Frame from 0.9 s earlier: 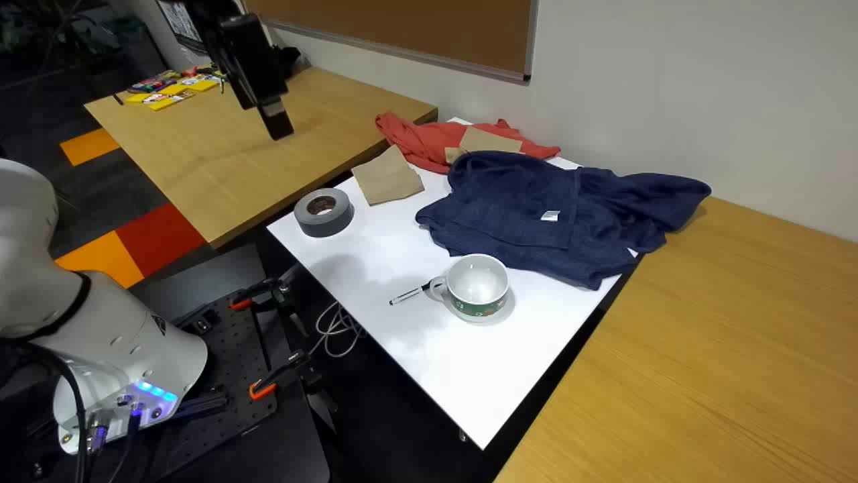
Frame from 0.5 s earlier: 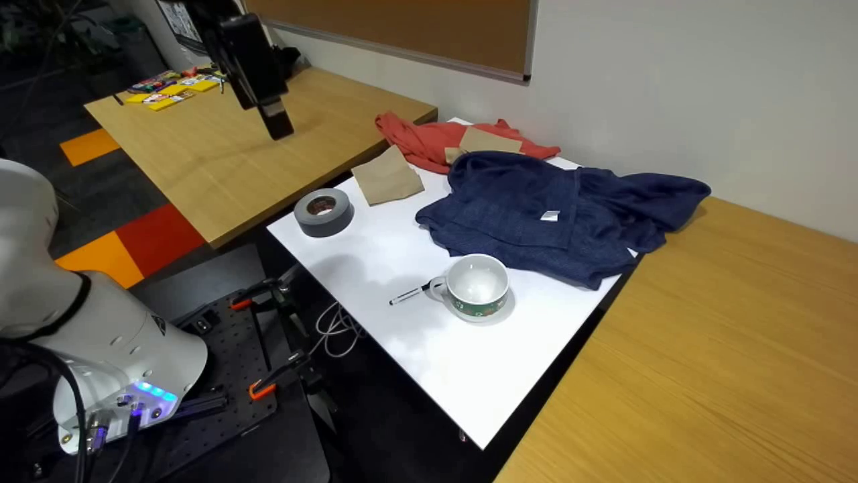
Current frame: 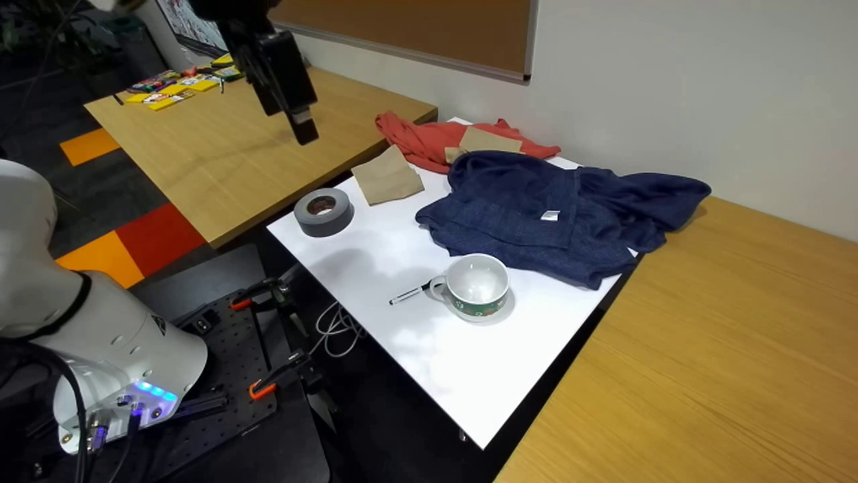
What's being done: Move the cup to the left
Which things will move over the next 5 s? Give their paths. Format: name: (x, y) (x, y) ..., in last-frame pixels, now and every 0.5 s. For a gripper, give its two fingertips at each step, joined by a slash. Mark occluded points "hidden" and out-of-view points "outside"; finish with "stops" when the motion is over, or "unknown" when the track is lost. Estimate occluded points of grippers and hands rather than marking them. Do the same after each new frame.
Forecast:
gripper: (310, 138)/(278, 113) (379, 169)/(349, 145) (412, 207)/(389, 182) (428, 237)/(407, 211) (438, 236)/(417, 210) (459, 253)/(440, 225) (468, 268)/(452, 239) (472, 276)/(460, 253) (472, 270)/(468, 263) (472, 268)/(470, 265) (470, 256)/(469, 253)

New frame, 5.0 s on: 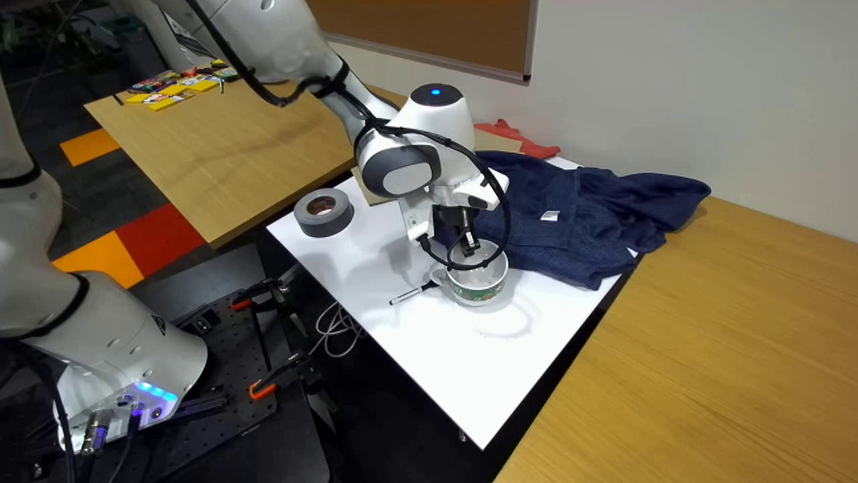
white and green cup: (473, 271) (462, 253) (436, 239) (409, 226) (398, 215) (390, 203) stops
gripper: (470, 256)/(469, 253) (459, 237)/(457, 234) (423, 220)/(421, 217) (399, 214)/(397, 212) (382, 205)/(379, 203) (371, 194)/(368, 193) (367, 192)/(363, 191) (370, 196)/(367, 196) (373, 199)/(370, 199) (375, 200)/(371, 200) (388, 188)/(365, 189)

